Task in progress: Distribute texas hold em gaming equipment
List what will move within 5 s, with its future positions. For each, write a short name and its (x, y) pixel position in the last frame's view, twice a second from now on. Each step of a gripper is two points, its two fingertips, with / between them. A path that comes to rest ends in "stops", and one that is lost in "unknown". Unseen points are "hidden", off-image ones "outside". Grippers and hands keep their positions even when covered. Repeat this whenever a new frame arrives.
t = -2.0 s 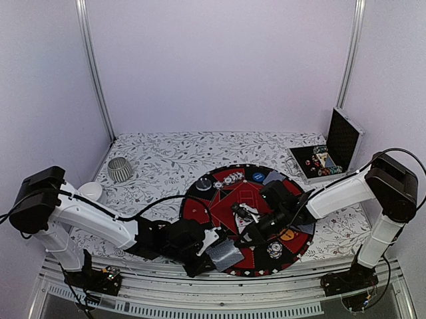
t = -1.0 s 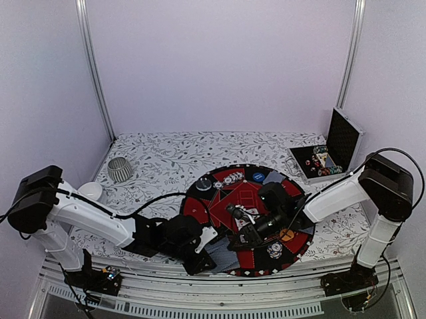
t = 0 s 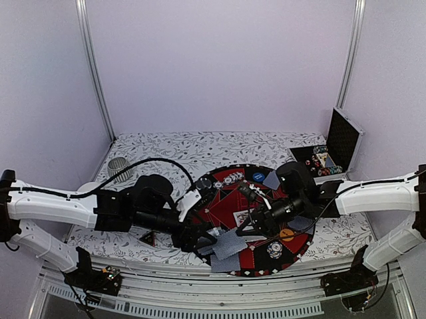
ten of diamonds card: (229, 244) (228, 239) hidden hidden hidden hidden hidden (248, 200) stops
robot's left gripper: (208, 226)/(216, 243) (221, 234)/(221, 235) (227, 191)/(228, 192) (244, 199)/(244, 199) (258, 193)/(258, 193) (247, 198)/(247, 198) (248, 198)/(246, 207) (231, 171)/(239, 196) (142, 217)/(166, 228) (144, 233)/(166, 243) (144, 238)/(164, 248)
robot's right gripper: (238, 232)/(238, 232) (237, 229)/(237, 228) (269, 186)/(281, 183) (289, 179)/(303, 180) (289, 180)/(303, 181) (290, 179)/(303, 180) (289, 180)/(302, 181) (289, 180)/(302, 181) (283, 187)/(295, 188) stops

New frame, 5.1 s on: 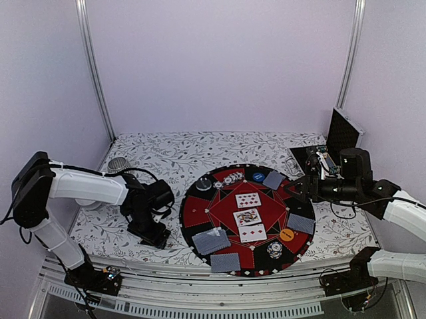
black and red triangular marker: (149, 239) (149, 240) (150, 241) (151, 242) (151, 243) (152, 243) (153, 245) (168, 231) (184, 212) (191, 200) (191, 199)
robot's left gripper: (143, 239)/(163, 249) (143, 241)/(160, 250) (143, 241)/(159, 250) (143, 240)/(164, 250) (144, 240)/(167, 246) (147, 240)/(167, 246) (151, 242)/(168, 247) (156, 233)/(172, 240) (185, 200)/(199, 208) (182, 188)/(203, 199) (202, 214)/(215, 235)
robot's right gripper: (284, 188)/(295, 188) (284, 188)/(295, 188) (284, 187)/(295, 187) (284, 188)/(295, 188) (283, 188)/(295, 188) (283, 188)/(295, 188) (283, 188)/(295, 188) (283, 186)/(295, 185) (284, 184)/(295, 184) (284, 183)/(296, 183) (255, 219)/(263, 217)

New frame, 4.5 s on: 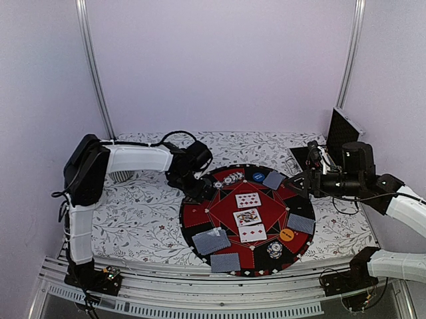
robot's left gripper: (181, 186)/(202, 198) (205, 226)/(214, 249) (219, 266)/(219, 279) (219, 261)/(220, 275) (218, 258)/(219, 273) (216, 262)/(216, 270) (217, 266)/(217, 269) (216, 269)/(216, 272) (217, 269)/(217, 270) (219, 208)/(219, 208) (231, 178)/(232, 178)
robot's right gripper: (284, 184)/(295, 184) (252, 223)/(260, 221) (245, 230)/(253, 229) (246, 230)/(254, 229) (244, 230)/(252, 229) (245, 231)/(252, 229) (239, 244)/(246, 243) (236, 261)/(244, 261) (234, 262)/(244, 263) (259, 190)/(268, 193) (273, 188)/(284, 190)

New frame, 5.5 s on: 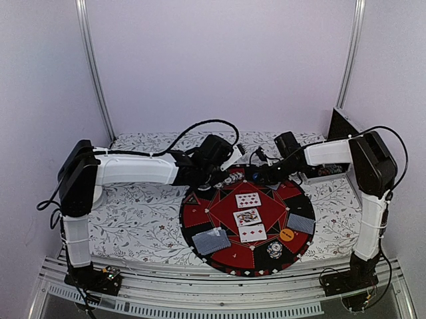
robot's left gripper: (217, 162)/(217, 163) (209, 163)/(210, 163) (210, 164)/(210, 164) (224, 171)/(224, 171) (237, 183)/(237, 183) (238, 186)/(237, 194) (233, 164)/(237, 184) (195, 190)/(210, 209) (180, 228)/(196, 237) (189, 236)/(198, 240) (189, 237)/(196, 241)
robot's right gripper: (255, 183)/(256, 183) (246, 191)/(246, 191) (243, 199)/(244, 199) (266, 168)/(267, 168) (274, 174)/(275, 174) (274, 173)/(275, 173) (275, 172)/(277, 172) (248, 203)/(255, 202) (222, 233)/(231, 230) (219, 237)/(229, 235) (219, 238)/(229, 235)

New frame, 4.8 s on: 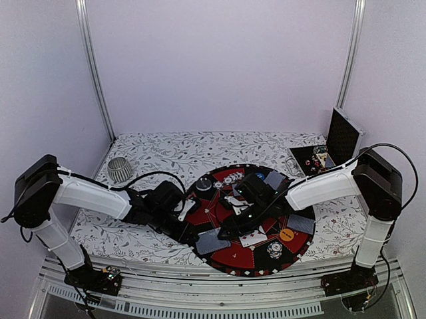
blue-backed playing card: (212, 242) (211, 243) (209, 243) (208, 243) (203, 239) (209, 218) (216, 202) (240, 167) (256, 162) (254, 170) (252, 177)
robot's left gripper: (191, 236)/(198, 239) (189, 236)/(198, 240) (192, 240)/(197, 242) (191, 241)/(192, 242) (189, 240)/(189, 240) (189, 216)/(189, 216) (198, 207)/(198, 208) (182, 193)/(199, 210) (171, 197)/(192, 210) stops
robot's right gripper: (219, 237)/(229, 235) (219, 237)/(229, 235) (219, 237)/(229, 235) (219, 237)/(229, 235) (219, 237)/(229, 235) (219, 204)/(227, 196) (219, 201)/(224, 193) (239, 172)/(240, 172) (257, 160)/(258, 160) (257, 173)/(258, 173) (257, 176)/(258, 176)

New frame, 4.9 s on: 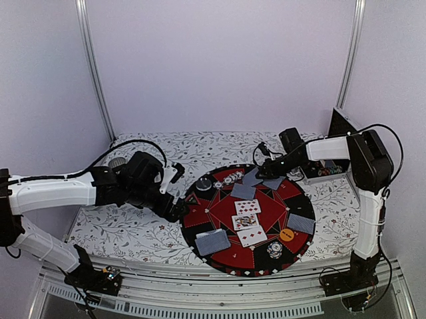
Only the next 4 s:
blue-backed playing card: (253, 177) (249, 178) (246, 177) (247, 173) (243, 177) (243, 181) stops
robot's left gripper: (168, 198)/(188, 211) (166, 198)/(187, 211) (164, 198)/(184, 211) (161, 195)/(182, 209) (158, 193)/(179, 206) (156, 193)/(177, 205) (113, 158)/(138, 156) (94, 177)/(118, 175) (98, 161)/(122, 160)
robot's right gripper: (257, 177)/(257, 177) (249, 177)/(250, 177) (249, 178)/(250, 178) (251, 168)/(251, 168) (246, 173)/(248, 174) (247, 171)/(259, 173) (300, 120)/(319, 121) (327, 170)/(349, 173) (321, 168)/(342, 165)

